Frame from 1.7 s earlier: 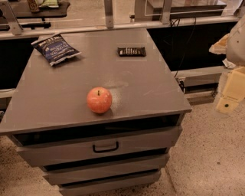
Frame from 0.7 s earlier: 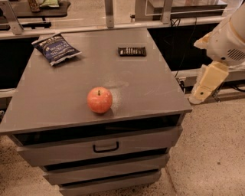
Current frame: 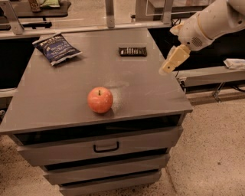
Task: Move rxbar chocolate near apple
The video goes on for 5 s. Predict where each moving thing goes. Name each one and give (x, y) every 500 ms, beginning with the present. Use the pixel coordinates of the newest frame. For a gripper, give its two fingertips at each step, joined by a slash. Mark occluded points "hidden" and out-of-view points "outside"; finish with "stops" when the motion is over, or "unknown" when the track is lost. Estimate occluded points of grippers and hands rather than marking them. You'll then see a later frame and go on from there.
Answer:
beige two-finger gripper: (162, 73)/(170, 30) (161, 72)/(171, 30) (160, 70)/(171, 29) (149, 60)/(165, 26) (141, 57)/(158, 29) (136, 57)/(151, 35) (131, 58)/(145, 41) (135, 52)/(139, 46) (139, 49)/(140, 46) (140, 47)/(141, 44) (141, 46)/(140, 42)

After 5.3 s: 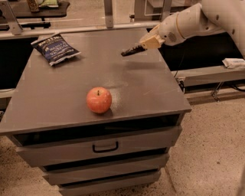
black rxbar chocolate bar: (134, 50) (135, 65) (137, 78) (137, 78) (137, 78) (137, 78) (137, 78) (136, 79) (134, 81) (132, 83) (130, 85)
beige two-finger gripper: (142, 45)/(140, 41) (139, 53)/(138, 48) (136, 61)/(135, 57) (137, 62)/(136, 59) (137, 73)/(140, 62) (135, 84)/(143, 64) (134, 93)/(145, 63) (133, 92)/(142, 70) (134, 88)/(139, 73) (134, 85)/(136, 75) (132, 85)/(134, 76)

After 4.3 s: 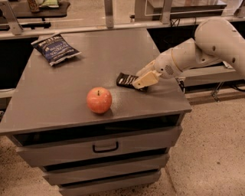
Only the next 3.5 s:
black rxbar chocolate bar: (132, 82) (130, 84) (128, 87) (127, 89) (126, 92) (127, 93) stops
beige two-finger gripper: (135, 85)/(137, 75) (133, 85)/(135, 76) (131, 85)/(132, 76) (130, 85)/(130, 78) (129, 88)/(129, 80) (128, 91)/(130, 79) (131, 94)/(136, 70) (138, 95)/(145, 58)

